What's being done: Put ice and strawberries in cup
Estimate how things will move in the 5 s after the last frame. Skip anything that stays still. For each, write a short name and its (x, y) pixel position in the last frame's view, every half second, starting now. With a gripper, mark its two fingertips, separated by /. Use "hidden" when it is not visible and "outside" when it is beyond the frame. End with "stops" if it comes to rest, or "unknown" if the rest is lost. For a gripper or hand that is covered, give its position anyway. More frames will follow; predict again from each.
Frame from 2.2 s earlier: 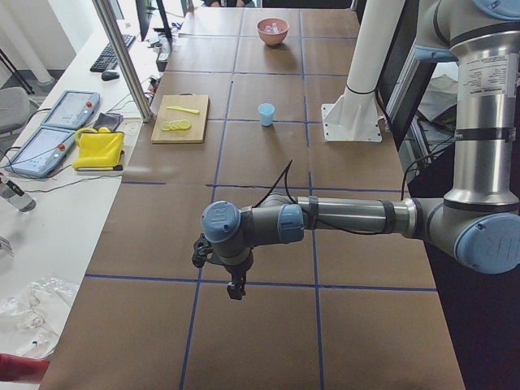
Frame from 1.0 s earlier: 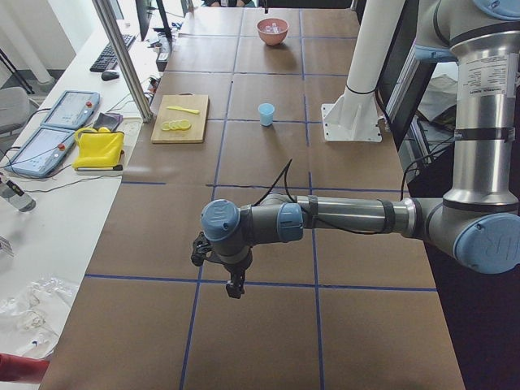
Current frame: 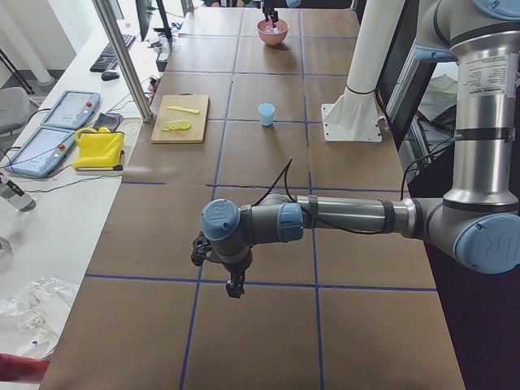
clear ice cube: (270, 29) (270, 29) (270, 29) (269, 28) (268, 28) (262, 27) (256, 26) (251, 27) (256, 51) (262, 75) (266, 95)
right gripper: (267, 22)/(275, 27) (267, 24)/(273, 29) (266, 26)/(272, 30) (266, 27)/(271, 30) (266, 27)/(270, 29) (260, 26)/(263, 28) (255, 26)/(257, 26) (250, 27)/(252, 27) (256, 52)/(257, 51) (262, 76)/(263, 75) (266, 96)/(267, 94)

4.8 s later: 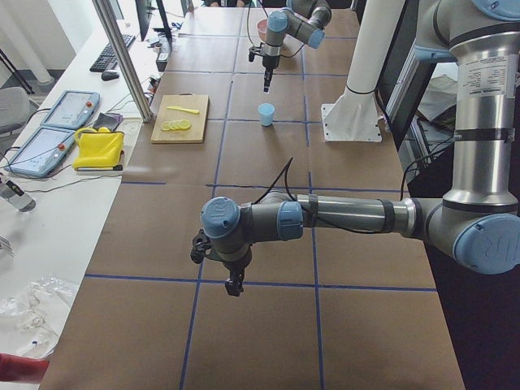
clear ice cube: (266, 92) (268, 101) (267, 106) (266, 109) hidden hidden hidden hidden hidden hidden hidden
right gripper: (266, 93)/(266, 91) (267, 102)/(268, 101) (266, 106)/(267, 104) (264, 106)/(265, 103) (261, 93)/(263, 89) (259, 75)/(262, 70) (263, 50)/(266, 45) (268, 27)/(270, 22) (272, 22)/(268, 17) (276, 23)/(264, 18) (278, 25)/(267, 21)

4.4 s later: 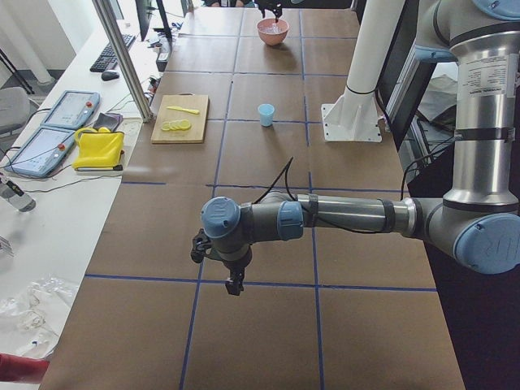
clear ice cube: (275, 29) (275, 29) (275, 29) (275, 29) (275, 29) (275, 29) (272, 29) (266, 28) (260, 27) (263, 55) (266, 84)
right gripper: (276, 23)/(264, 18) (278, 25)/(266, 20) (280, 27)/(269, 23) (280, 29)/(270, 25) (279, 29)/(271, 26) (278, 30)/(272, 28) (274, 30)/(270, 28) (267, 29)/(266, 27) (260, 28)/(261, 26) (263, 56)/(263, 54) (265, 85)/(266, 83)

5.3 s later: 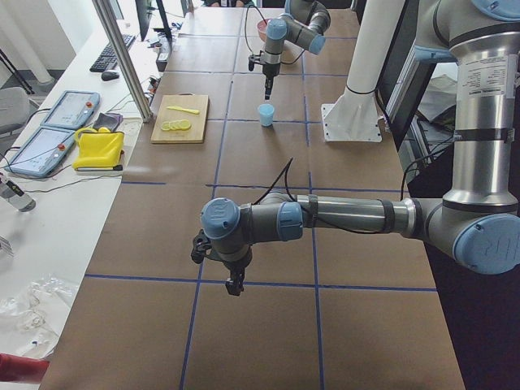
right gripper: (266, 100)/(267, 98) (267, 103)/(267, 101) (267, 105)/(267, 104) (267, 107)/(267, 105) (266, 105)/(267, 102) (263, 77)/(265, 73) (261, 52)/(263, 47) (267, 36)/(263, 31) (273, 25)/(263, 19) (275, 25)/(266, 20) (278, 26)/(268, 21)

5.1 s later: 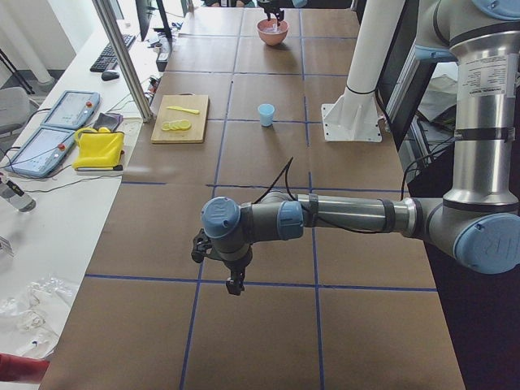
clear ice cube: (275, 27) (275, 27) (271, 27) (265, 27) (260, 36) (256, 58) (257, 79) (264, 100) (266, 106) (266, 107) hidden
right gripper: (279, 26)/(269, 21) (279, 27)/(270, 23) (274, 28)/(268, 25) (266, 28)/(264, 26) (260, 37)/(260, 35) (256, 59)/(256, 57) (257, 80)/(258, 78) (264, 101)/(265, 99) (266, 107)/(266, 105) (265, 108)/(266, 106) (261, 101)/(262, 98)

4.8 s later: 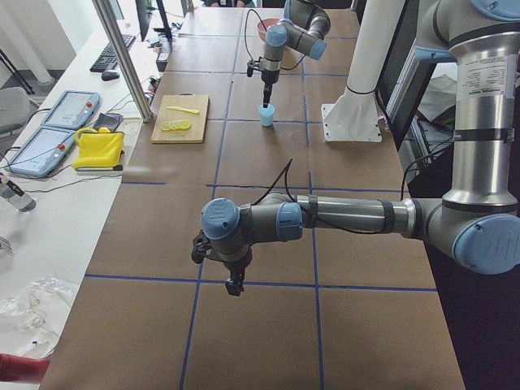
left gripper: (233, 296)/(236, 290) (231, 292)/(234, 287) (224, 286)/(227, 280) (213, 277)/(217, 272) (203, 269)/(208, 264) (206, 263)/(211, 258) (221, 239)/(224, 234) (234, 232)/(236, 227) (247, 227)/(248, 223) (257, 223)/(258, 219) (254, 226)/(256, 219)
right gripper: (265, 108)/(266, 106) (252, 87)/(253, 83) outside outside outside outside outside outside outside outside outside

